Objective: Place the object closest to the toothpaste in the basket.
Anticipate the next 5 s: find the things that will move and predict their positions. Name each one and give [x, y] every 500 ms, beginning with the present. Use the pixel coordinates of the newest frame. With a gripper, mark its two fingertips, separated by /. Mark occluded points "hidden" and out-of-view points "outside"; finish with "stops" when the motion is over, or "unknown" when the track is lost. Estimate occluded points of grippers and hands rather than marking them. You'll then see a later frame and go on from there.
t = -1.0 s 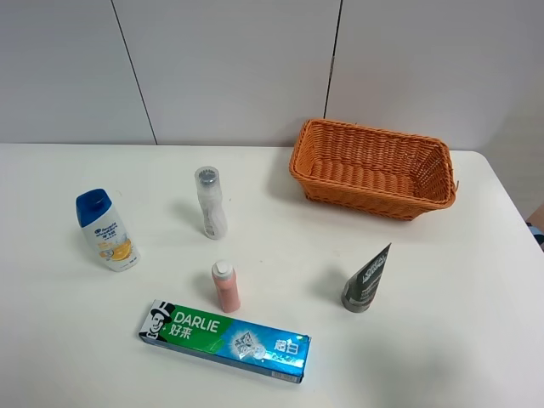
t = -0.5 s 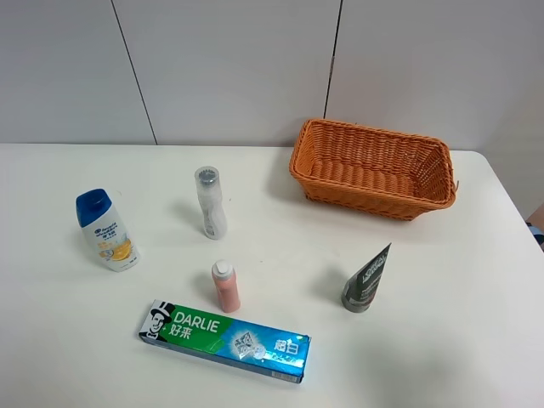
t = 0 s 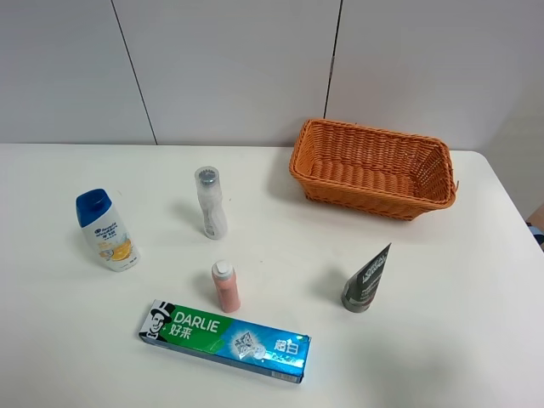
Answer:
small pink bottle: [226, 287] [226, 287] [226, 287] [226, 287] [226, 287] [222, 286] [217, 283] [212, 260] [218, 85] [308, 43] [361, 64]
black robot gripper: outside outside [277, 200]/[341, 178] [241, 241]/[307, 220] [205, 282]/[273, 262] [195, 292]/[253, 277] [197, 288]/[238, 279] [201, 263]/[227, 260] [209, 85]/[237, 87] [300, 43]/[327, 43] outside

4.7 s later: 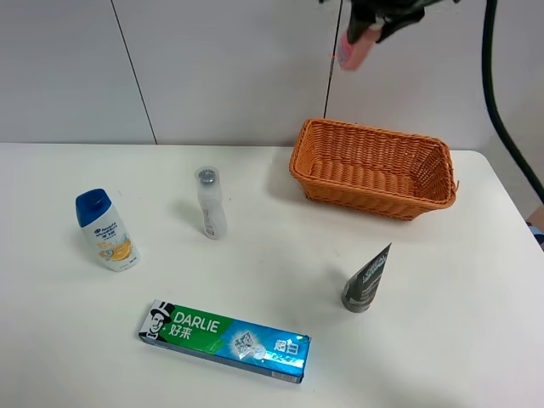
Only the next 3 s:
small pink bottle: [360, 43] [363, 81] [366, 118] [370, 155] stops

